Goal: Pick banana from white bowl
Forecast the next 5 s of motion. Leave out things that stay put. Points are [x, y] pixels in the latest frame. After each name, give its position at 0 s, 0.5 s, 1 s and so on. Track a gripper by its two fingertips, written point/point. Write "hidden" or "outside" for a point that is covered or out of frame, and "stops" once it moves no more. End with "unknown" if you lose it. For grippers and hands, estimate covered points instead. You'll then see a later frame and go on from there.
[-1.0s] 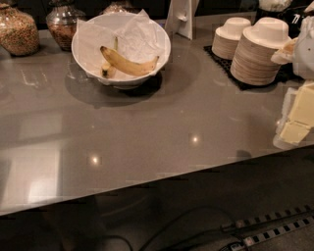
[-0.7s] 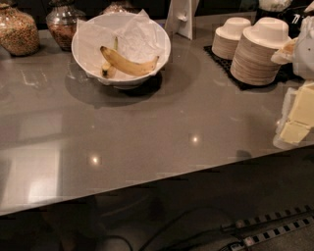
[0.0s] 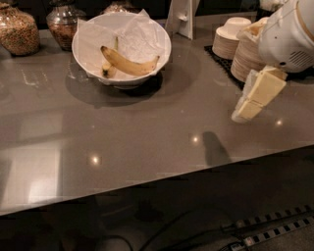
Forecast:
robot gripper: [237, 120]/[237, 36] [216, 104]/[216, 23] [194, 88]/[195, 11] [175, 75]/[175, 5] [161, 67]/[159, 13] [146, 59]/[144, 21] [140, 62]/[137, 29] [138, 68]/[133, 38] [134, 72]/[128, 46] [129, 77]/[122, 54] [127, 79]/[121, 57]

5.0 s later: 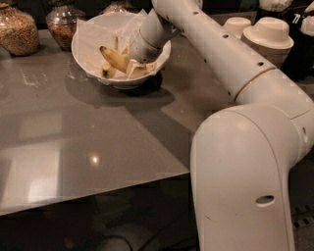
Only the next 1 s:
yellow banana: [128, 65] [128, 62] [130, 53]
robot gripper: [127, 79]/[121, 57] [125, 76]/[122, 56] [130, 68]/[125, 49]

